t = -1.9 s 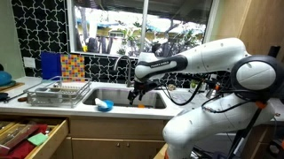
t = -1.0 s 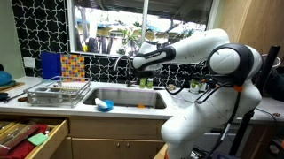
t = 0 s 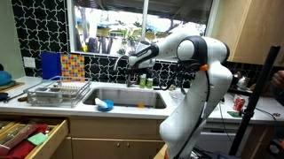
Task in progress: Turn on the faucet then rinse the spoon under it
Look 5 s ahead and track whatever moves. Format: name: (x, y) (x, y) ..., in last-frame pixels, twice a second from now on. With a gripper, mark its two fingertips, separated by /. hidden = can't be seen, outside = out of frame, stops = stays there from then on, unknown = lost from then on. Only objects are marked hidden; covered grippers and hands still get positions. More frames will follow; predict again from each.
gripper: (137, 78)/(128, 78) (142, 77)/(133, 77) (141, 76)/(132, 77) (140, 75)/(132, 78) (142, 75)/(135, 78) (142, 73)/(135, 76) (140, 75)/(133, 78) (141, 76)/(134, 79) (140, 75)/(133, 78) (142, 74)/(135, 77) (143, 73)/(136, 76)

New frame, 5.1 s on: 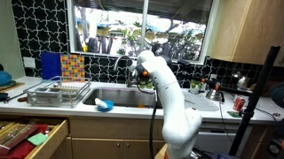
gripper: (143, 73)/(136, 76) (143, 72)/(137, 76) (144, 72)/(137, 76) (144, 75)/(137, 79) (145, 79)/(138, 83) (145, 81)/(138, 85) (143, 93)/(136, 97) (145, 105)/(138, 108) (145, 107)/(138, 110) (145, 112)/(139, 115) (144, 114)/(138, 117)

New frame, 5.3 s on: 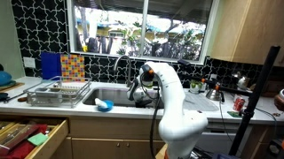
gripper: (143, 115)/(138, 118) (141, 116)/(138, 118) (140, 117)/(138, 118) (139, 117)/(138, 117) (139, 117)/(138, 117) (139, 117)/(138, 117) (139, 117)/(138, 117) (138, 116)/(138, 116) (135, 111)/(135, 111) (131, 108)/(131, 108) (128, 108)/(128, 108)

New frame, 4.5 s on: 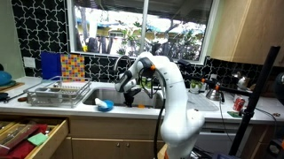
metal spoon: (130, 106) (125, 106) (118, 105) (114, 104) (112, 102) stops
gripper: (131, 108)/(131, 108) (128, 108)/(127, 108) (117, 102)/(116, 102) (113, 102)/(112, 102) (112, 101)/(111, 101) (110, 99)/(110, 99) (112, 98)/(112, 98) stops

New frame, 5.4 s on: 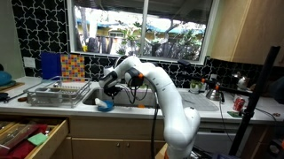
metal spoon: (113, 102) (113, 102) (113, 102) (113, 102) (113, 102) (114, 102) (116, 102) (119, 100) (122, 97) (121, 97) (121, 94)
gripper: (114, 99)/(113, 99) (114, 99)/(113, 99) (114, 99)/(113, 99) (114, 99)/(113, 99) (114, 99)/(113, 99) (114, 99)/(113, 99) (115, 101)/(115, 101) (119, 98)/(118, 98) (121, 96)/(121, 97) (121, 96)/(120, 97) (119, 94)/(118, 94)

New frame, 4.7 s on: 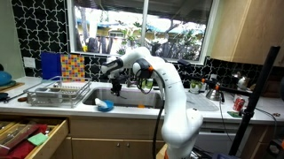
metal spoon: (120, 96) (123, 93) (130, 94) (131, 97) (131, 103) (130, 108) stops
gripper: (119, 96)/(119, 96) (122, 93)/(122, 93) (131, 95)/(131, 95) (132, 96)/(132, 96) (131, 104)/(131, 104) (130, 108)/(130, 108) (130, 109)/(130, 109) (129, 105)/(129, 107) (129, 92)/(126, 94) (126, 83)/(119, 86) (124, 80)/(117, 82)

